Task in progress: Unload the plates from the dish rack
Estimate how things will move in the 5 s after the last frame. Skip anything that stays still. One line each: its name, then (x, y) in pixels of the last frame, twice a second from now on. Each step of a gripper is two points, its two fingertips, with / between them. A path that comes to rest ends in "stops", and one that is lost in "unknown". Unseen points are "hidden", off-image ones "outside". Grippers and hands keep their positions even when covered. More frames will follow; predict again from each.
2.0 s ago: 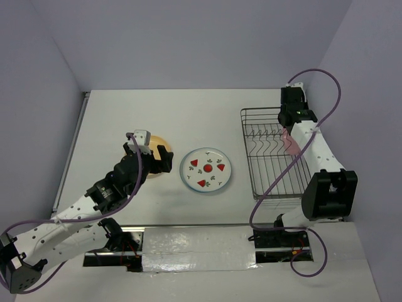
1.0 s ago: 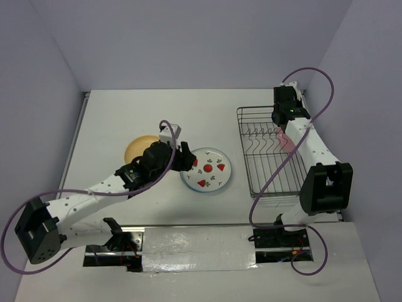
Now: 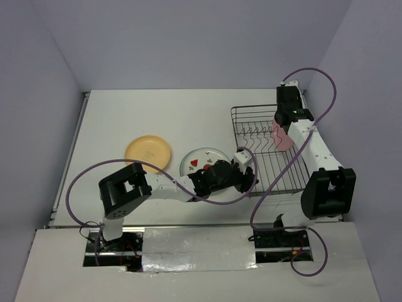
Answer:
pink plate: (283, 135) (283, 135) (284, 135) (287, 132) (286, 131) (285, 130) (284, 129) (284, 128) (286, 129) (289, 127) (288, 99)
black wire dish rack: (269, 150) (269, 150) (270, 150) (272, 146) (272, 145) (273, 145) (268, 143) (268, 142) (268, 143) (267, 148) (271, 149)
robot's left gripper: (254, 175)/(258, 180) (263, 171)/(268, 176) (265, 170)/(270, 175) (267, 167)/(272, 171) (269, 166)/(273, 170) (270, 166)/(275, 170) (260, 166)/(267, 172) (236, 136)/(250, 142) (240, 143)/(243, 143) (242, 141)/(242, 141) (245, 142)/(245, 142)
robot's right gripper: (300, 121)/(300, 121) (301, 121)/(301, 121) (302, 121)/(302, 121) (304, 115)/(304, 115) (304, 115)/(304, 115) (304, 111)/(304, 111) (303, 111)/(303, 111) (302, 111)/(302, 111) (301, 111)/(301, 111) (305, 112)/(305, 112) (315, 84)/(315, 84)

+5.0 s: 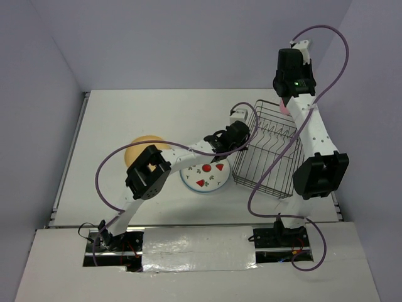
pink plate: (289, 99) (273, 98) (234, 117) (223, 120) (218, 120) (215, 122) (197, 127) (165, 135) (154, 145) (153, 148) (154, 151)
black wire dish rack: (271, 148) (274, 149) (274, 149) (274, 149) (274, 149) (274, 149) (274, 149) (274, 149) (274, 149) (284, 150) (286, 150)
robot's left gripper: (245, 142)/(245, 142) (237, 143)/(250, 144) (204, 110)/(219, 110) (195, 120)/(208, 120) (182, 117)/(197, 118) (188, 125)/(197, 125) (177, 128)/(177, 128) (143, 142)/(143, 142) (134, 155)/(134, 155) (135, 158)/(135, 158) (127, 162)/(139, 155)
robot's right gripper: (315, 84)/(315, 84) (297, 94)/(297, 94) (257, 113)/(257, 113) (242, 114)/(242, 114) (242, 113)/(242, 113) (238, 116)/(238, 116) (228, 123)/(237, 123) (227, 137)/(227, 137) (239, 149)/(239, 149) (249, 158)/(249, 158) (257, 156)/(257, 156)

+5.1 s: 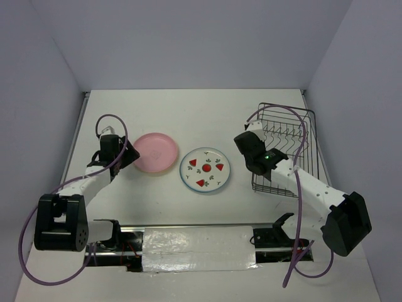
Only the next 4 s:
black wire dish rack: (286, 150) (287, 150) (291, 150) (298, 150) (300, 150) stops
robot's left gripper: (126, 160)/(138, 152) (157, 154)/(170, 152) (189, 163)/(201, 168) (215, 174)/(224, 181) (229, 180)/(237, 188) (224, 177)/(233, 185) (220, 173)/(230, 181) (202, 151)/(217, 159) (163, 139)/(187, 145)
robot's right gripper: (256, 156)/(256, 156) (249, 156)/(249, 156) (255, 160)/(255, 160) (268, 163)/(268, 163) (268, 161)/(268, 161) (268, 160)/(268, 160) (271, 160)/(271, 160) (264, 158)/(264, 158) (240, 141)/(258, 142)

